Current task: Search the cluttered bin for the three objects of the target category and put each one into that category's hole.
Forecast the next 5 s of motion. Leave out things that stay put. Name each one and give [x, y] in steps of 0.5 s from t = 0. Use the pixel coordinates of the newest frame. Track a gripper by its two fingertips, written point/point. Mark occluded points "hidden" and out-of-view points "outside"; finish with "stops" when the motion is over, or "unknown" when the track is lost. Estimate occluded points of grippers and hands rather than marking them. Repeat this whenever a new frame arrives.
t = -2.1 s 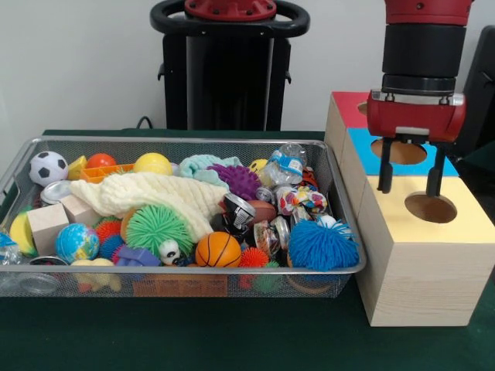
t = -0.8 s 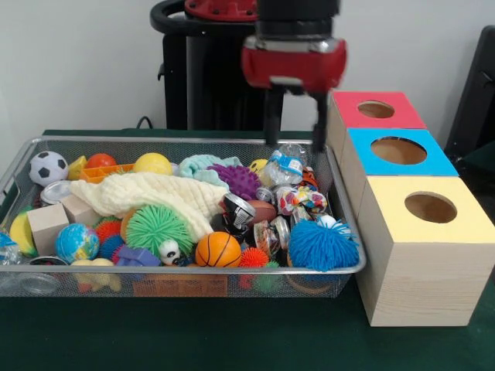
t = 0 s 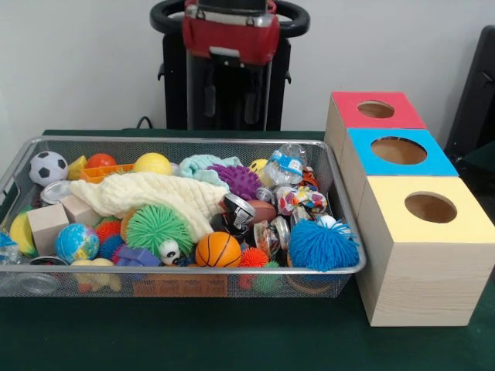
crumpled colorful wrapper: [301, 200] [301, 200] [301, 200] [301, 200] [304, 200] [313, 201] [309, 201] [294, 202] [302, 202] [297, 200] [295, 199]
gripper: [242, 120]/[210, 115] [306, 158]/[276, 158] [313, 173]/[286, 174] [302, 183]/[276, 184] [309, 189]/[283, 190] [323, 198]/[298, 200] [311, 200]/[296, 201] [295, 201]/[295, 201] [298, 197]/[298, 197] [298, 161]/[298, 161] [309, 145]/[309, 145]

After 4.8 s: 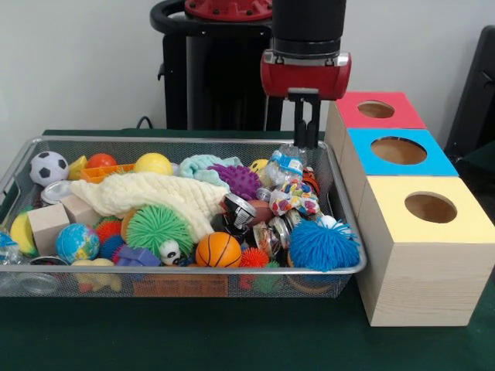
crumpled colorful wrapper: [295, 199] [295, 199] [295, 199] [295, 199] [295, 199] [295, 199] [295, 199] [293, 196] [292, 194] [291, 193] [280, 183]
gripper: [303, 146]/[303, 146] [313, 168]/[313, 168] [339, 196]/[306, 197] [327, 200]/[294, 201] [304, 188]/[273, 189] [308, 193]/[278, 196] [321, 202]/[293, 206] [307, 207]/[281, 210] [296, 208]/[275, 210] [283, 210]/[283, 210] [270, 202]/[270, 202]

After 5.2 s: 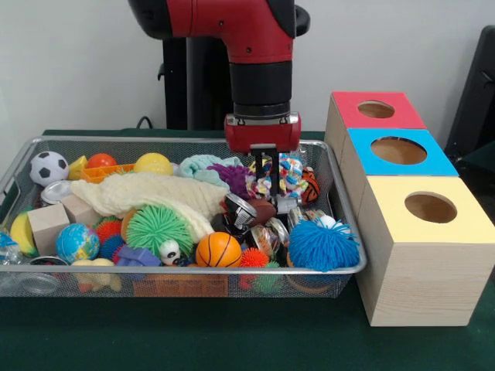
crumpled colorful wrapper: [275, 179] [301, 146] [340, 145] [390, 145] [414, 151] [413, 162] [418, 163] [452, 174] [473, 182] [469, 184] [452, 189]
gripper: [266, 195]/[266, 195] [285, 163]/[285, 163] [322, 163]/[322, 163] [383, 164]/[383, 164] [412, 166]/[412, 166] [411, 177]/[411, 177] [409, 179]/[409, 179] [446, 190]/[446, 190] [472, 199]/[472, 199] [469, 200]/[469, 200] [448, 205]/[448, 205]

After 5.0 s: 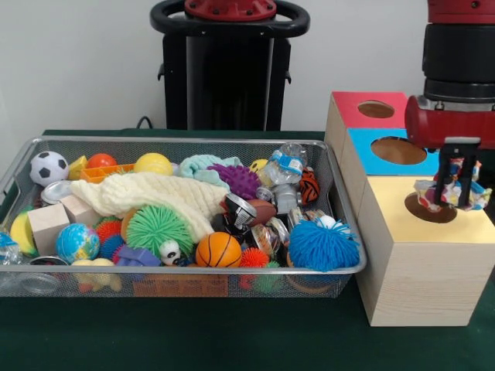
crumpled colorful wrapper: [452, 189] [434, 192] [436, 206] [436, 206] [437, 207] [435, 207] [429, 206] [426, 207] stops
gripper: [447, 205]/[447, 205] [428, 209]/[428, 209] [446, 209]/[408, 208] [442, 204]/[405, 203] [448, 204]/[419, 204] [444, 206]/[444, 206] [429, 206]/[429, 206] [420, 216]/[420, 216] [421, 218]/[421, 218] stops

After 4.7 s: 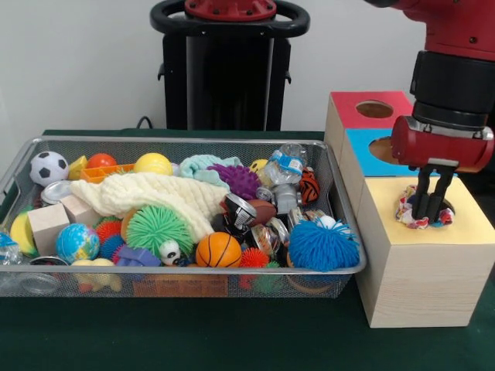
crumpled colorful wrapper: [423, 209] [422, 209] [422, 207] [418, 206] [419, 205] [417, 202] [418, 193] [425, 201] [432, 213] hidden hidden
gripper: [419, 220]/[419, 220] [418, 220]/[418, 220] [417, 217]/[417, 217] [411, 216]/[411, 216] [413, 215]/[413, 215] [410, 204]/[410, 204] [407, 178]/[407, 178] [419, 196]/[419, 196] [430, 221]/[430, 221] [422, 244]/[422, 244] [423, 219]/[423, 219]

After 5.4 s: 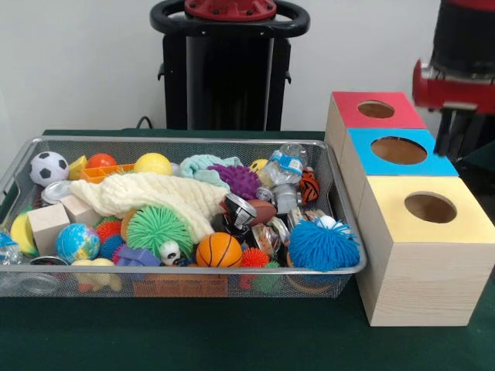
gripper: [441, 158]/[441, 158] [476, 85]/[476, 85] [329, 102]/[329, 102] [222, 137]/[222, 137] [251, 163]/[251, 163] [277, 181]/[277, 181] [273, 205]/[273, 205] [267, 216]/[267, 216] [243, 186]/[243, 186] [235, 170]/[235, 170] [245, 212]/[245, 212]

